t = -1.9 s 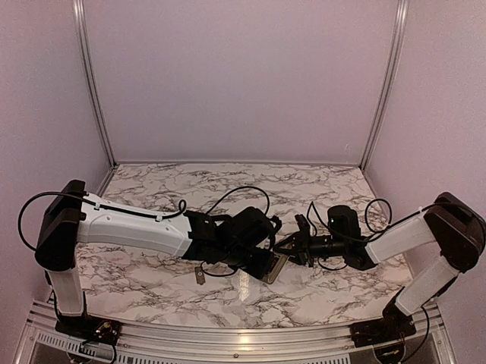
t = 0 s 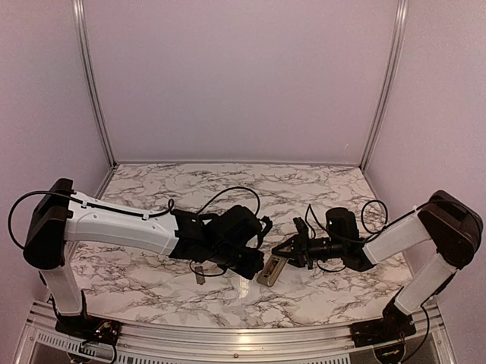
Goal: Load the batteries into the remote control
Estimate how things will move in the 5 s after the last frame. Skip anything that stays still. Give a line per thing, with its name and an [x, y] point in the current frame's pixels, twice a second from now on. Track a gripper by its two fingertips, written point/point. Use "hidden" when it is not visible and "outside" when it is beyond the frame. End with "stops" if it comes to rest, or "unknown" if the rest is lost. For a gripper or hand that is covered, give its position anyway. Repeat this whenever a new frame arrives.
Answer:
grey remote control: [274, 266] [282, 265] [285, 267] [286, 266] [283, 261] [275, 256] [264, 265] [260, 268] [257, 271] [261, 267] [268, 261]
small black battery: hidden [233, 267] [232, 286] [238, 290] [238, 289] [238, 289] [238, 289] hidden hidden [237, 286] [237, 286]
robot's left gripper: [259, 264]/[262, 266] [232, 271]/[234, 274] [236, 284]/[236, 288] [238, 286]/[235, 293] [226, 233]/[230, 262] [191, 249]/[218, 269] [205, 275]/[230, 299] [209, 270]/[234, 292] [205, 263]/[231, 284] [209, 259]/[230, 271] [225, 283]/[242, 289]
robot's right gripper: [273, 251]/[274, 255] [280, 249]/[282, 252] [283, 250]/[285, 253] [284, 251]/[286, 254] [281, 246]/[283, 249] [268, 240]/[271, 241] [258, 254]/[261, 255] [256, 255]/[258, 256] [249, 259]/[252, 260] [254, 257]/[256, 259] [265, 248]/[268, 249]

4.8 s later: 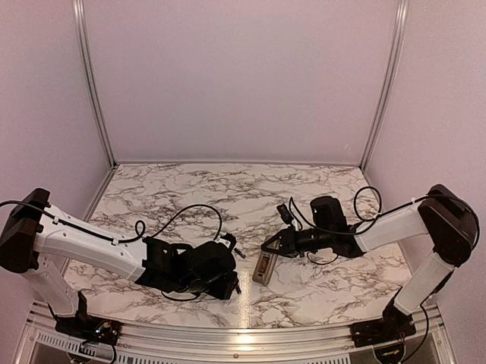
grey remote control: [267, 261] [271, 262] [273, 262] [273, 266] [272, 268] [270, 269] [271, 271] stops
small black battery: [237, 286] hidden hidden hidden hidden [261, 269] [266, 273] hidden hidden hidden [262, 273]
robot's left gripper: [220, 277]/[237, 283] [232, 284]/[247, 290] [230, 286]/[242, 290] [228, 282]/[231, 283] [233, 274]/[235, 275] [258, 275]/[260, 276] [258, 279]/[261, 280] [260, 276]/[262, 277] [258, 275]/[264, 277] [251, 273]/[262, 277] [248, 271]/[261, 275]
robot's right gripper: [263, 247]/[265, 248] [267, 249]/[269, 250] [268, 248]/[271, 250] [269, 249]/[271, 251] [268, 254]/[270, 256] [266, 254]/[268, 256] stops

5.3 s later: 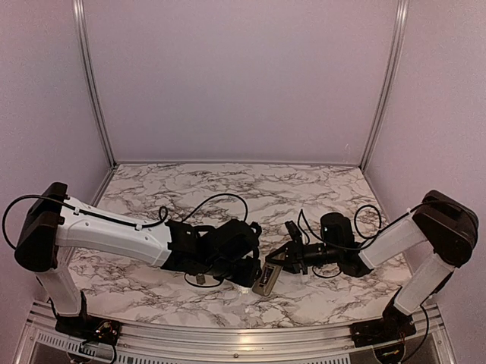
grey remote control: [269, 274] [268, 273] [267, 273] [268, 272] [271, 269] [273, 269] [274, 269] [275, 269] [279, 269] [281, 253] [283, 244]
small black battery: [258, 274] [261, 274] [264, 274] [260, 273] [236, 271] [227, 262] [224, 270] [230, 272] [238, 268] [244, 265] hidden
robot's left gripper: [246, 269]/[260, 274] [250, 266]/[262, 270] [259, 266]/[269, 269] [258, 266]/[263, 268] [245, 267]/[248, 267] [225, 248]/[227, 247] [219, 264]/[222, 262] [221, 271]/[230, 263] [214, 259]/[228, 252] [244, 241]/[260, 246] [274, 261]/[282, 264]
robot's right gripper: [267, 258]/[268, 261] [265, 258]/[267, 261] [263, 258]/[265, 261] [263, 258]/[265, 260] [266, 255]/[268, 258] [270, 253]/[273, 256] [272, 253]/[274, 256] [272, 253]/[274, 256] [276, 255]/[278, 257] [278, 241]/[279, 241] [277, 229]/[277, 230]

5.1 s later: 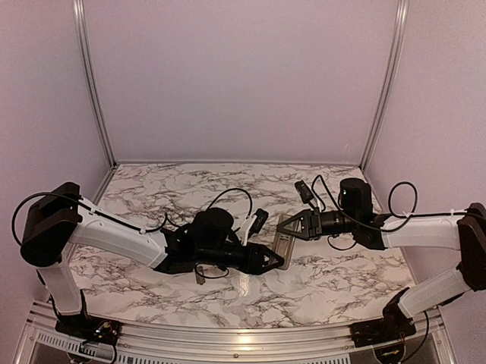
grey remote control: [284, 242] [285, 241] [291, 249] [295, 254] [296, 255] [296, 255] [294, 256] [291, 262] [281, 272] [275, 277] [272, 280]
small black battery: hidden hidden [247, 262] [247, 262] [247, 263] [247, 266] [248, 265] [249, 247] [255, 263] [263, 275] [266, 283]
robot's left gripper: [276, 261]/[283, 262] [275, 256]/[282, 252] [246, 216]/[260, 237] [248, 249]/[246, 261] [246, 260]/[242, 270] [247, 267]/[245, 273] [241, 275]/[241, 277] [244, 254]/[245, 256] [257, 266]/[259, 266] [265, 280]/[268, 280] [266, 284]/[268, 284]
robot's right gripper: [277, 228]/[278, 229] [277, 225]/[277, 227] [285, 236]/[286, 238] [289, 240]/[290, 242] [289, 241]/[290, 242] [289, 241]/[290, 243] [289, 241]/[290, 243] [286, 247]/[287, 250] [272, 260]/[275, 262] [266, 264]/[269, 267] [264, 266]/[267, 269]

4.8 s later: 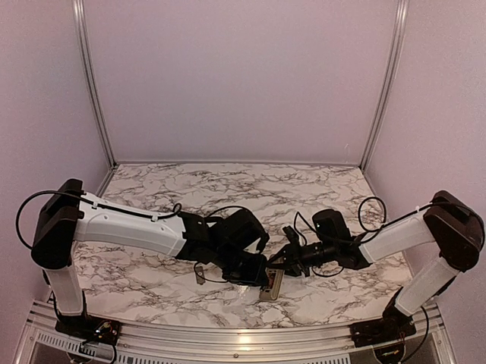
grey remote control: [273, 279] [270, 280] [267, 281] [264, 282] [263, 282] stops
small black battery: [267, 282] [265, 285] [262, 286] [259, 287] [258, 287] [257, 287] [258, 286] [259, 285] [258, 287] [257, 288] hidden
robot's left gripper: [264, 283]/[267, 283] [263, 286]/[266, 286] [261, 285]/[263, 285] [257, 286]/[260, 286] [255, 286]/[260, 286] [252, 282]/[265, 283] [227, 245]/[248, 251] [242, 262]/[247, 278] [255, 290]/[255, 303] [259, 288]/[259, 301] [262, 287]/[262, 296]
robot's right gripper: [266, 265]/[269, 268] [264, 267]/[266, 271] [263, 264]/[265, 268] [259, 267]/[260, 270] [258, 267]/[260, 271] [257, 266]/[259, 270] [256, 268]/[257, 271] [256, 265]/[256, 268] [254, 267]/[255, 270] stops

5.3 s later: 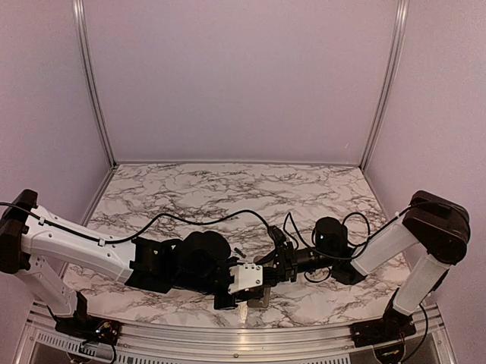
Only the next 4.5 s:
robot's left gripper: [262, 287]/[262, 297] [262, 284]/[262, 295] [253, 248]/[268, 266] [238, 267]/[248, 287] [251, 272]/[255, 299] [252, 272]/[257, 299] [253, 270]/[258, 296] [253, 270]/[259, 297] [252, 279]/[253, 298] [258, 293]/[257, 300]

